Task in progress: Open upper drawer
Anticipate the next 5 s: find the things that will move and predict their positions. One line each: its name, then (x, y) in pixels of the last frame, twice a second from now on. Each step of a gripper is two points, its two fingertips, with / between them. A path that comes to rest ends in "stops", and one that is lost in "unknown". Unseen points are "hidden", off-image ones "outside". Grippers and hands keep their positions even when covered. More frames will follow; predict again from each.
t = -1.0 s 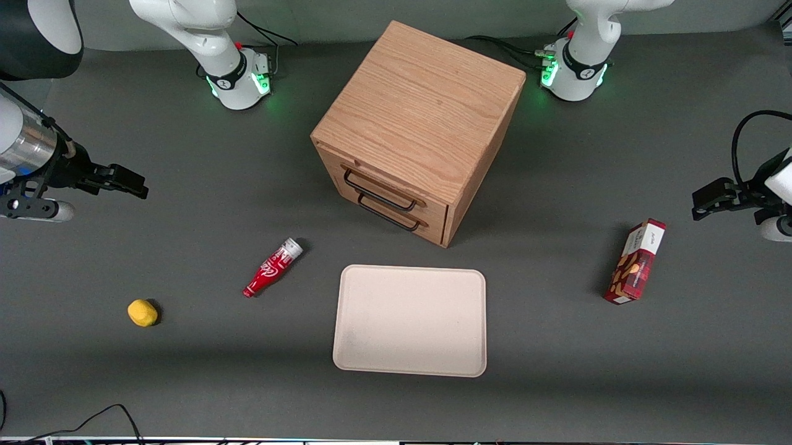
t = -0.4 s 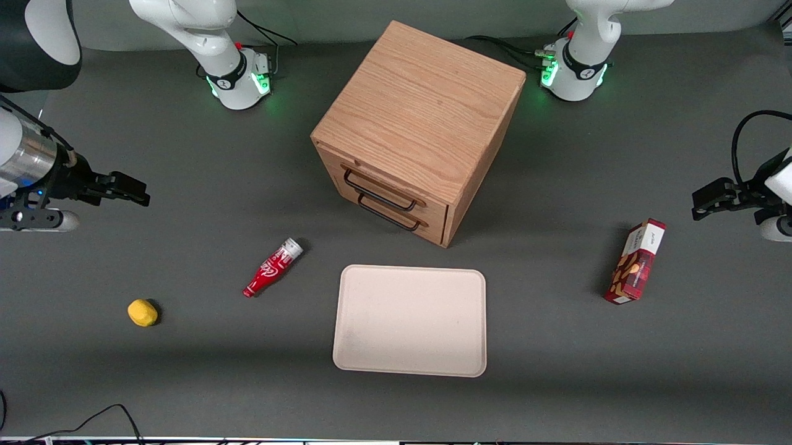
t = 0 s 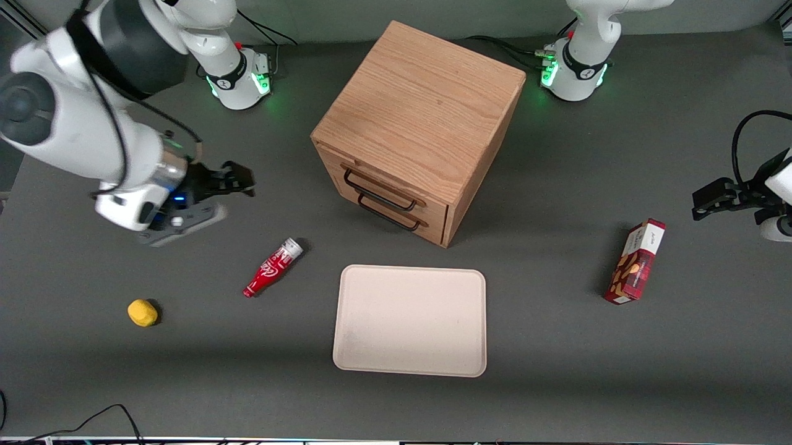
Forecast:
wooden upper drawer with black handle: (405, 143) (405, 143) (405, 143) (405, 143) (404, 145) (393, 165) (379, 191) (365, 215) (356, 231) stops
gripper: (208, 211)/(250, 194) (301, 234)/(330, 201) (344, 230)/(368, 194) (353, 226)/(375, 192) (354, 226)/(375, 192) (343, 243)/(365, 210) (314, 277)/(337, 242) (285, 307)/(309, 272) (275, 321)/(300, 286) (247, 338)/(279, 301) (149, 284)/(198, 264)

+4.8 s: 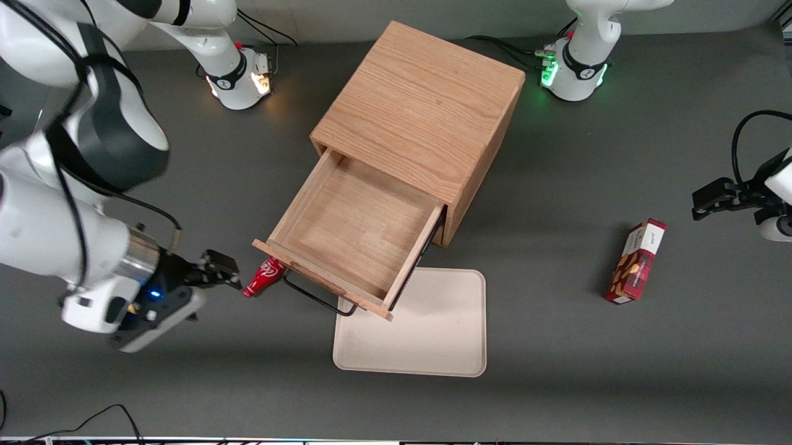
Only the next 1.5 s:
gripper: (194, 314)/(236, 286) (111, 246)/(162, 241) (100, 191)/(145, 195) (80, 176)/(124, 183)

